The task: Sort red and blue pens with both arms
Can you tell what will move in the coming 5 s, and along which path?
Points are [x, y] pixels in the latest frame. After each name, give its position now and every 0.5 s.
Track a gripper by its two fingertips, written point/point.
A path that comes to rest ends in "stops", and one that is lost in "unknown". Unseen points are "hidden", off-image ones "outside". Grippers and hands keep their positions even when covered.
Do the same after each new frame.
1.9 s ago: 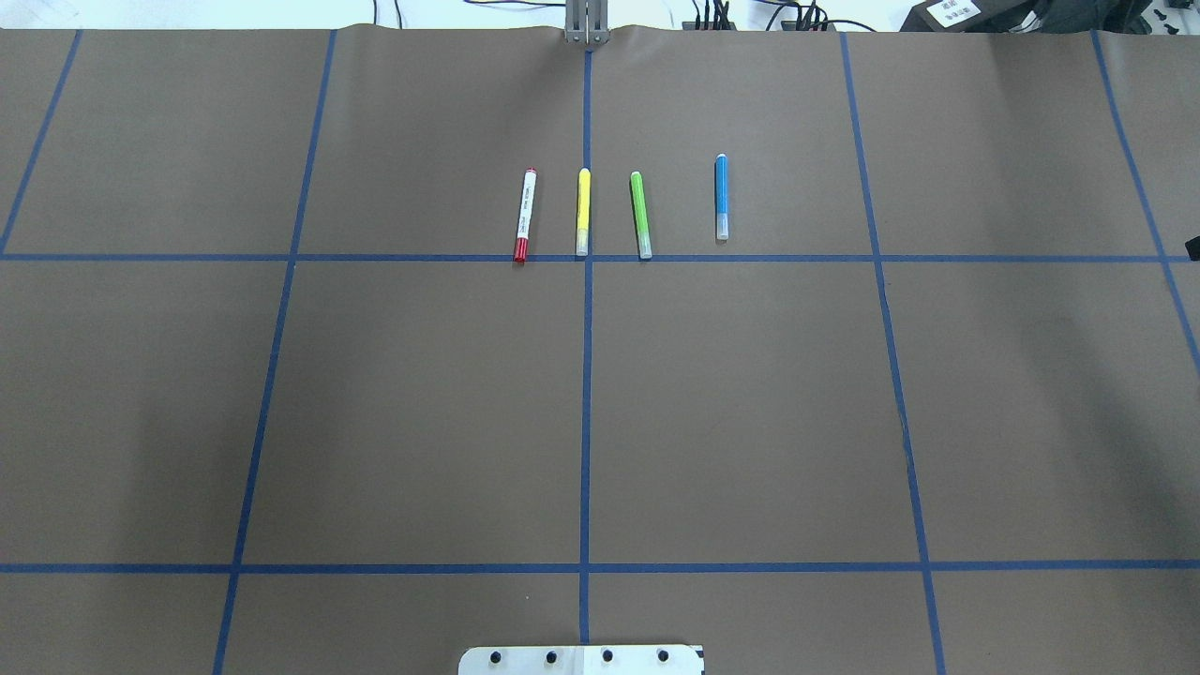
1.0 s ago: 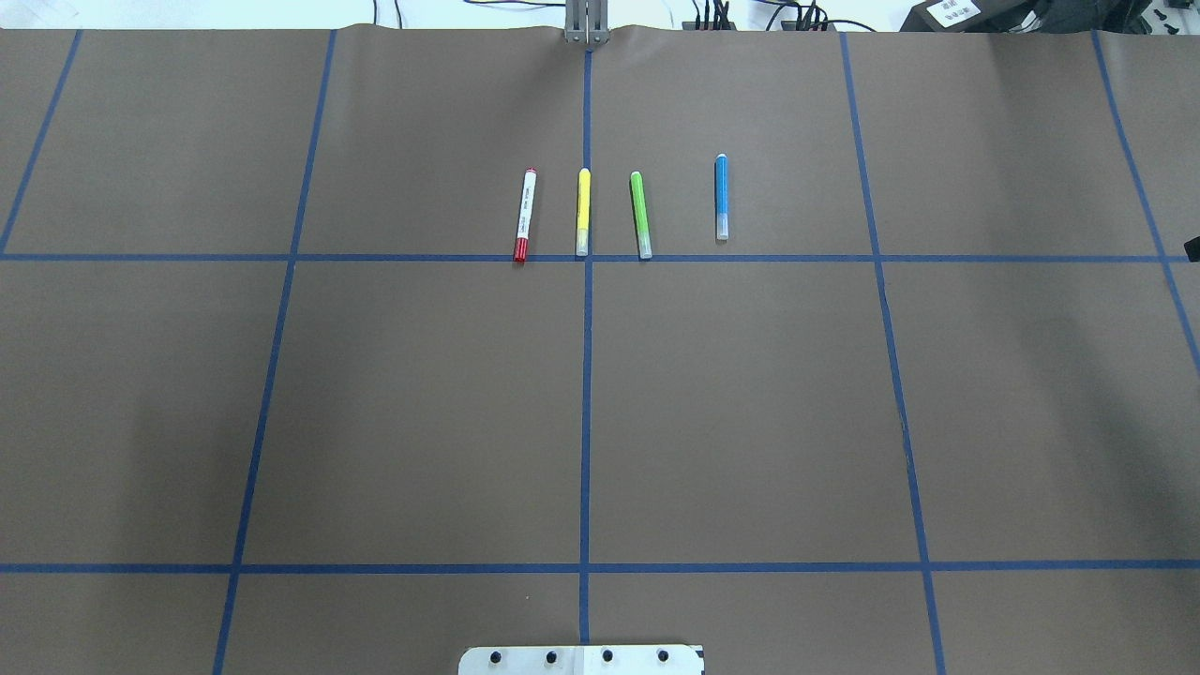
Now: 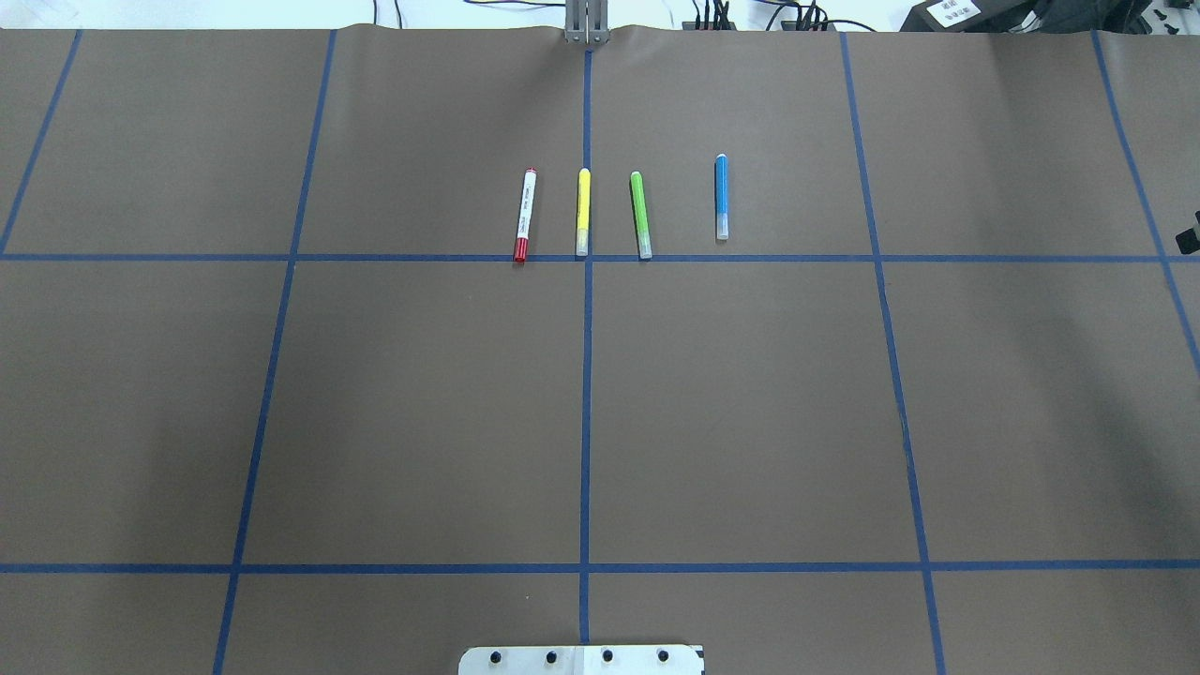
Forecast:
robot's left gripper: outside outside outside [7, 211]/[71, 222] [181, 189]/[246, 199] [351, 175]/[415, 186] [456, 168]/[514, 182] [488, 169]/[539, 179] [504, 178]/[540, 185] [510, 187]/[542, 192] [513, 190]/[544, 196]
robot's right gripper: [1183, 245]/outside [1171, 237]/outside [1166, 244]/outside [1160, 244]/outside [1145, 247]/outside [1139, 249]/outside [1125, 250]/[1186, 239] [1121, 253]/[1182, 242] stops

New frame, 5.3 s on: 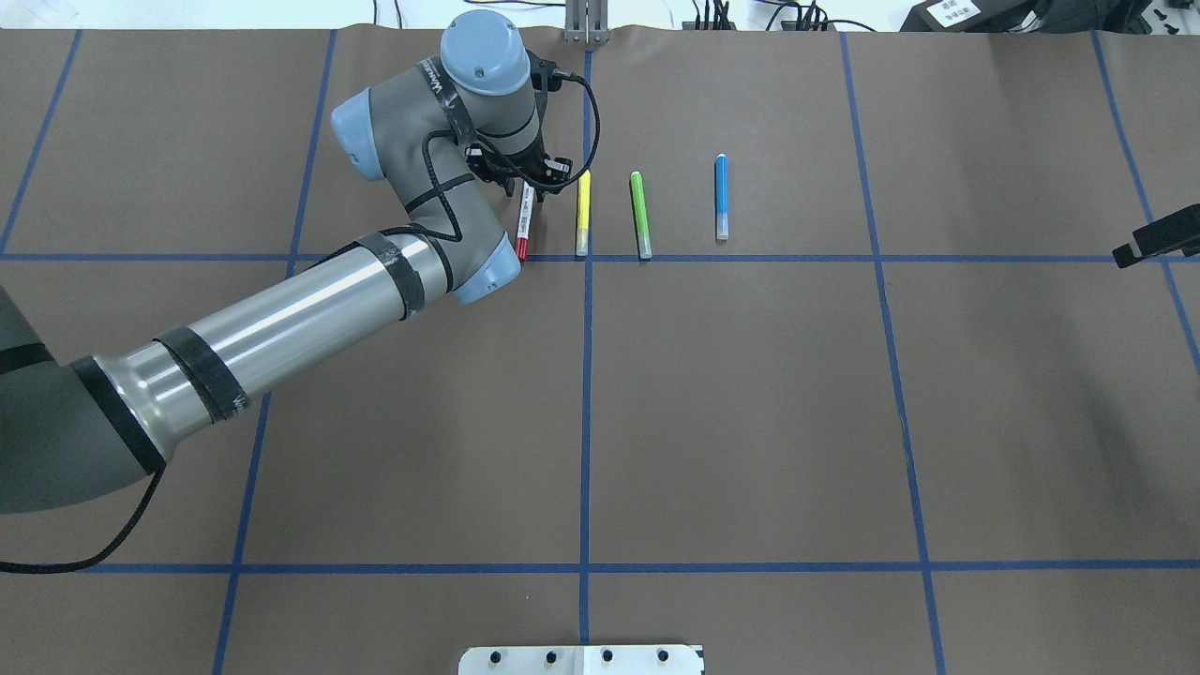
white marker with red cap: [525, 216] [514, 209] [504, 202] [493, 195] [420, 182] [246, 192] hidden hidden hidden hidden hidden
robot's left gripper: [515, 192]/[544, 197] [524, 195]/[534, 197] [535, 178]/[546, 179] [498, 167]/[509, 167] [427, 153]/[438, 153] [263, 144]/[274, 143] outside/[1, 229] outside outside outside outside
robot's right gripper: [1120, 259]/[1181, 248] [1119, 261]/[1180, 250] [1115, 255]/[1176, 244] [1099, 233]/[1159, 221] [1096, 229]/[1156, 218] [1095, 229]/[1156, 219] [1094, 228]/[1155, 218] [1094, 227]/[1155, 217] [1087, 221]/[1148, 211] stops

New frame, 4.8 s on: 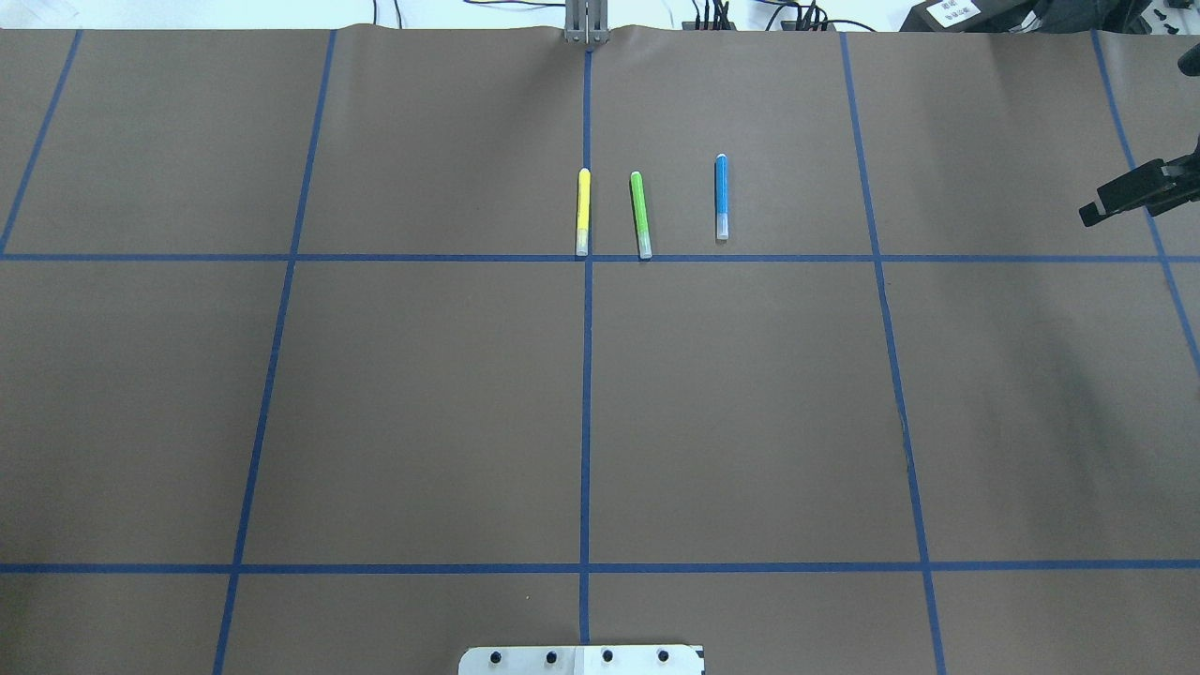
robot's right gripper: [1085, 219]/[1146, 209] [1085, 219]/[1146, 209] [1084, 218]/[1145, 208] [1082, 214]/[1143, 205] [1075, 206]/[1137, 199] [1071, 206]/[1132, 199] [1067, 208]/[1129, 201] [1065, 211]/[1126, 204] [1063, 212]/[1125, 205] [1047, 210]/[1110, 206] [947, 190]/[1015, 194]

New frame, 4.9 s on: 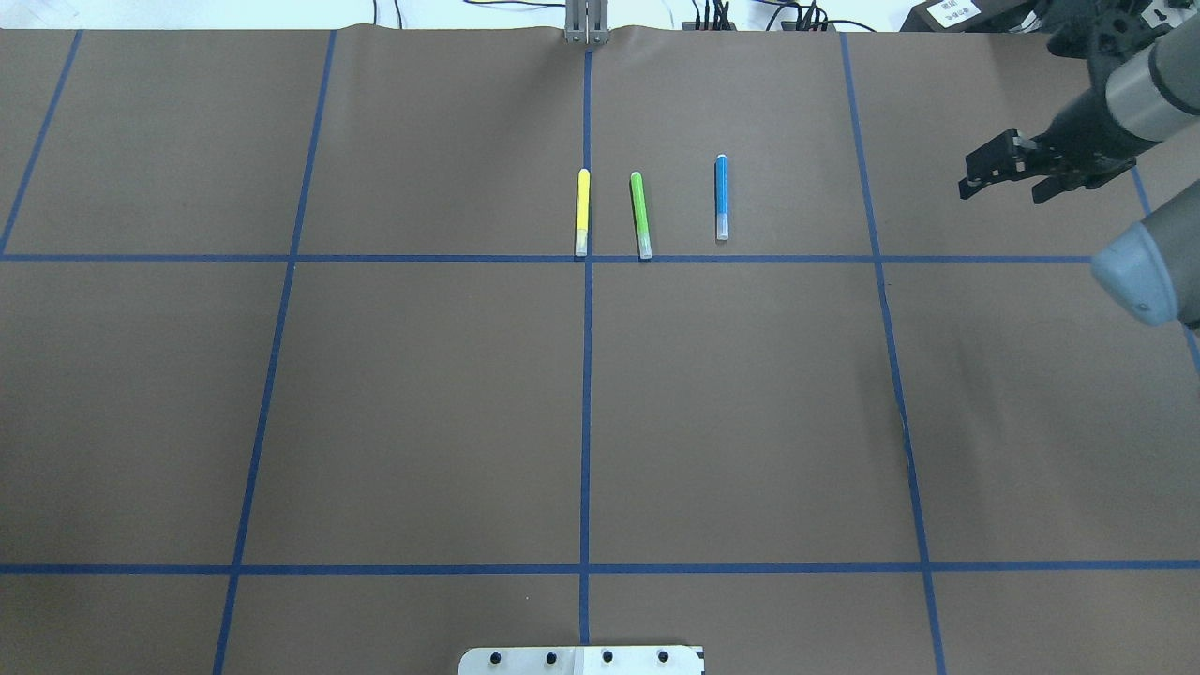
blue pen: [722, 197] [722, 197] [722, 197] [722, 197] [722, 197] [724, 196] [739, 176] [857, 185] [1052, 230] hidden hidden
robot's right gripper: [963, 193]/[1031, 197] [835, 164]/[903, 172] [753, 151]/[818, 158] [703, 169]/[761, 175] [698, 190]/[749, 195] [714, 195]/[728, 197] [721, 172]/[732, 174] [837, 166]/[849, 168] [1041, 222]/[1055, 225] outside outside

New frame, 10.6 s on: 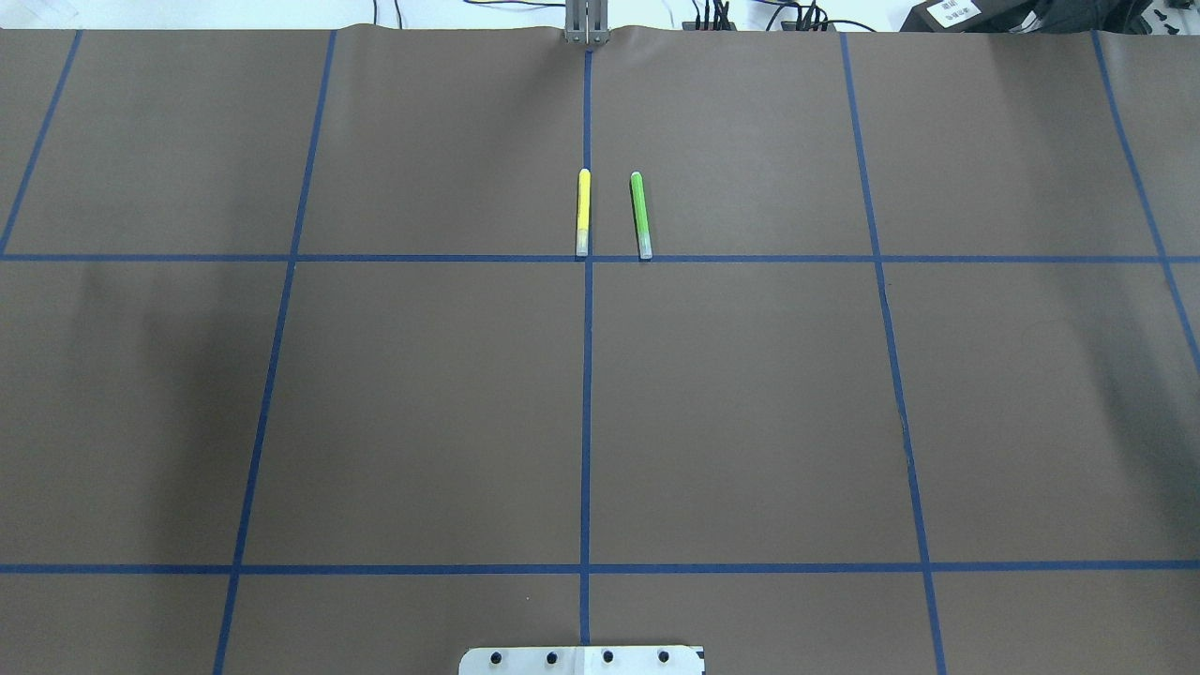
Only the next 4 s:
robot's right gripper: outside [1118, 192]/[1183, 177] [1116, 202]/[1180, 190] [1150, 220]/outside [1170, 235]/outside [1177, 234]/outside [1182, 236]/outside outside outside

